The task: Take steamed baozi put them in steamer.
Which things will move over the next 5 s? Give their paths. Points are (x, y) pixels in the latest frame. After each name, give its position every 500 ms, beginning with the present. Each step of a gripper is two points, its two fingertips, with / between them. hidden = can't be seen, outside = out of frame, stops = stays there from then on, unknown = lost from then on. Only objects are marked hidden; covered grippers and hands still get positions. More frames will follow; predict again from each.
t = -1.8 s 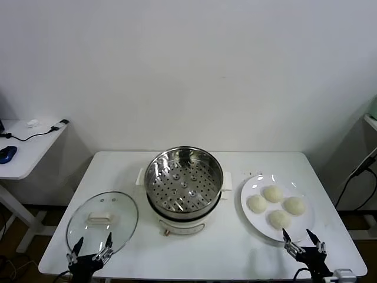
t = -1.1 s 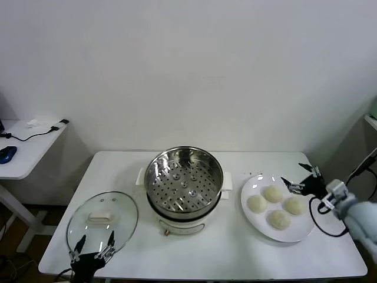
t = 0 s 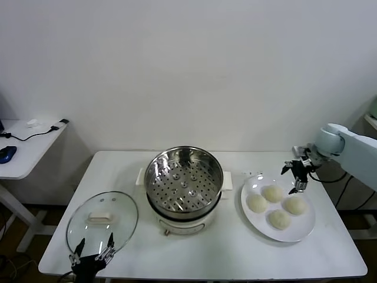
white baozi: (273, 193) (273, 193) (271, 193) (271, 188) (263, 172) (214, 148) (189, 157) (186, 165) (185, 167) stops
robot's left gripper: (83, 239)/(110, 233) (85, 241)/(113, 235) (85, 243)/(112, 237) (86, 245)/(114, 238) (82, 246)/(110, 239) (87, 245)/(115, 238) (93, 244)/(121, 239) (90, 240)/(118, 234) (88, 238)/(116, 232) (87, 236)/(116, 230) (84, 233)/(113, 227)
robot's right gripper: (285, 176)/(291, 196) (277, 181)/(280, 200) (273, 183)/(276, 201) (276, 186)/(278, 201) (258, 155)/(262, 170) (194, 135)/(208, 148) (181, 156)/(198, 162) (181, 161)/(197, 166) (175, 161)/(195, 167) (182, 138)/(203, 149) (242, 144)/(255, 164)

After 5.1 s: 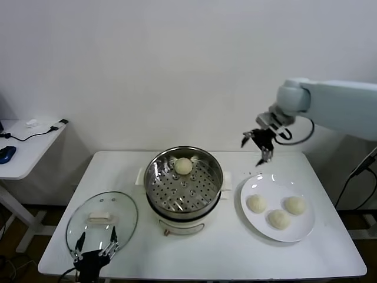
white baozi: (257, 203) (257, 203) (256, 203) (255, 197) (254, 190) (210, 169) (173, 166) (166, 180) (165, 181) stops
robot's left gripper: (83, 233)/(112, 227) (80, 233)/(109, 226) (79, 234)/(108, 228) (81, 234)/(110, 227) (83, 232)/(112, 225) (85, 228)/(114, 222) (81, 227)/(110, 222) (80, 227)/(109, 221) (78, 227)/(108, 221) (77, 226)/(107, 220) (76, 224)/(106, 219)
robot's right gripper: (249, 154)/(260, 174) (261, 183)/(266, 204) (261, 191)/(264, 211) (258, 195)/(260, 210) (255, 179)/(257, 191) (214, 143)/(215, 157) (177, 160)/(177, 175) (170, 172)/(169, 186) (168, 172)/(167, 193) (193, 147)/(195, 169) (269, 163)/(274, 186)

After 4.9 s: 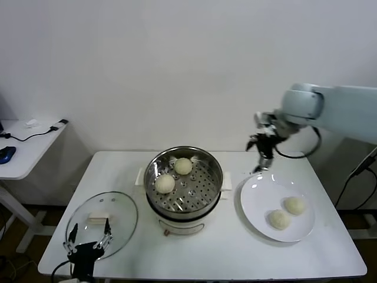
white baozi: (280, 219) (280, 219) (280, 219) (280, 219) (279, 218) (274, 190) (231, 157) (204, 173) (183, 200) (182, 201) (180, 202)
robot's right gripper: (257, 155)/(262, 177) (287, 198)/(292, 221) (291, 208)/(294, 230) (284, 206)/(287, 228) (280, 209)/(282, 226) (275, 186)/(280, 200) (224, 141)/(237, 154) (185, 175)/(203, 181) (175, 196)/(193, 198) (172, 202)/(191, 204) (173, 184)/(198, 189)

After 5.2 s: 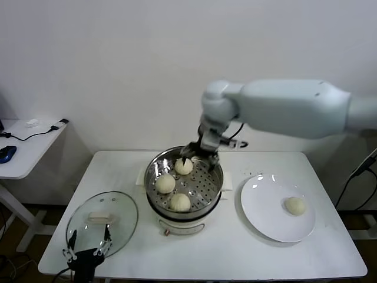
white baozi: (295, 205) (295, 205) (295, 205) (295, 205) (295, 205) (291, 197) (261, 170) (218, 155) (203, 173) (203, 182) (202, 185)
robot's right gripper: (187, 159)/(211, 169) (264, 144)/(279, 164) (295, 180)/(303, 202) (299, 194)/(305, 215) (299, 197)/(304, 216) (297, 196)/(301, 212) (268, 158)/(270, 174) (215, 146)/(216, 164) (209, 166)/(210, 183) (208, 174)/(209, 191) (206, 169)/(207, 191)

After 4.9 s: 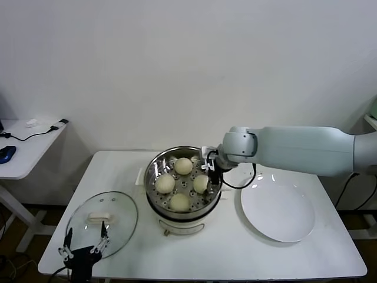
glass lid with white handle: (102, 225) (102, 225) (102, 225) (102, 225) (102, 225) (102, 225) (102, 225) (102, 225) (102, 225) (99, 222) (87, 206)
robot's left gripper: (70, 229)/(101, 221) (71, 227)/(102, 221) (71, 222)/(101, 216) (70, 211)/(101, 208) (52, 210)/(86, 208) (50, 217)/(75, 222) (77, 221)/(91, 230) (84, 212)/(94, 223) (87, 206)/(95, 218) (92, 209)/(96, 216) (92, 211)/(93, 212)
robot's right gripper: (206, 171)/(207, 193) (202, 139)/(201, 160) (243, 89)/(228, 104) (297, 111)/(275, 119) (314, 194)/(291, 196) (304, 220)/(280, 220) (291, 226)/(267, 228) (286, 229)/(262, 231) (284, 231)/(260, 233) stops

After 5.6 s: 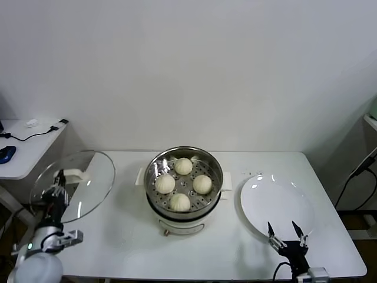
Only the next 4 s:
glass lid with white handle: (72, 186) (111, 169) (157, 172) (166, 175) (176, 177) (185, 180) stops
robot's left gripper: (62, 176)/(63, 177) (94, 152)/(95, 153) (143, 153)/(144, 155) (176, 154)/(177, 155) (182, 159)/(183, 161) (181, 162)/(181, 164) (178, 163)/(178, 165) (177, 160)/(179, 169) (160, 155)/(174, 170)
robot's right gripper: (292, 223)/(267, 223) (296, 215)/(272, 216) (300, 211)/(275, 213) (304, 212)/(279, 213) (310, 210)/(283, 210) (312, 210)/(285, 210) (309, 211)/(283, 212) (306, 211)/(280, 212) (301, 214)/(275, 215)

